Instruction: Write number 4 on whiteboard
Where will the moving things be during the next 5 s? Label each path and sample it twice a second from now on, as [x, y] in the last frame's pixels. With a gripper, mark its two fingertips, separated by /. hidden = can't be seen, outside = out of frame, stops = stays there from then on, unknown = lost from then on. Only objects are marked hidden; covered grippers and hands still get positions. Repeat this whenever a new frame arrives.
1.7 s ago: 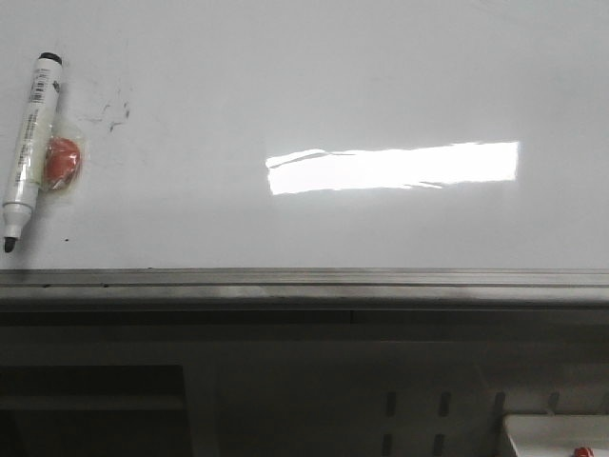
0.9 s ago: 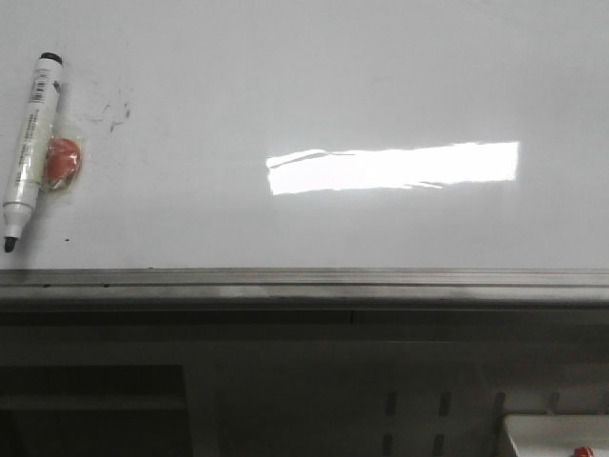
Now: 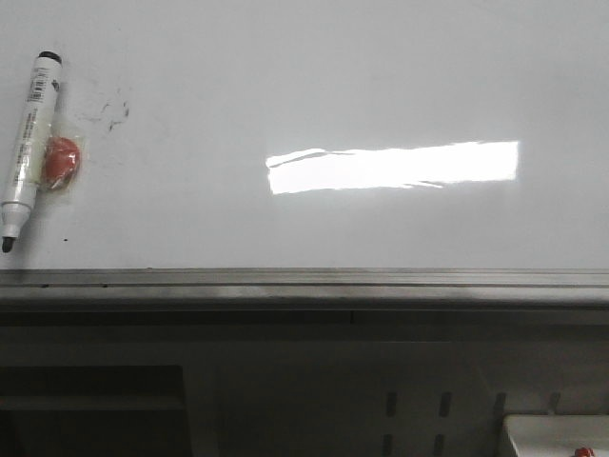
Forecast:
white marker with taped red magnet: [33, 149] [33, 149] [37, 148] [47, 145] [114, 140] [167, 133] [176, 116] [205, 52] [230, 67] [289, 84] [304, 84]
robot's left gripper: outside outside outside [64, 162]/[108, 163] [118, 175]/[129, 181] [184, 126]/[190, 144] [186, 124]/[192, 142] [67, 55]/[109, 92] outside/[29, 64] stops
robot's right gripper: outside outside outside outside outside [401, 46]/[440, 55] [192, 66]/[217, 67] outside [264, 51]/[279, 50] [373, 64]/[386, 63] outside

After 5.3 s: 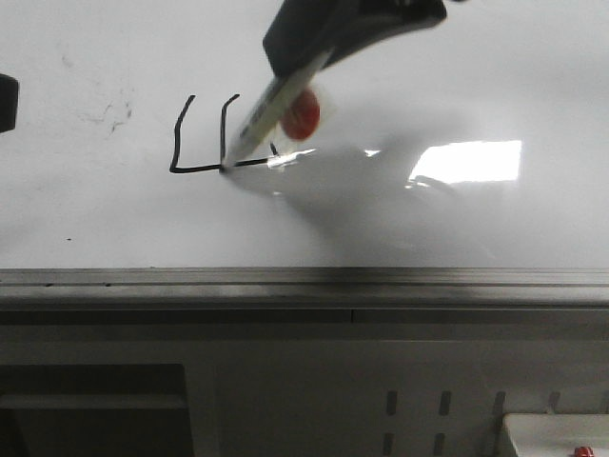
white marker with taped red magnet: [279, 100] [217, 173] [128, 148] [62, 144] [80, 163] [89, 169] stops
robot's left gripper: outside/[29, 65] [125, 143]/[154, 201] [167, 149]/[176, 165] [98, 153]/[110, 152] [114, 185]/[127, 180] [89, 162]/[144, 138] outside outside outside outside outside
robot's right gripper: [310, 63]/[324, 62] [205, 92]/[224, 90] [170, 78]/[191, 78] outside outside outside outside outside outside outside outside

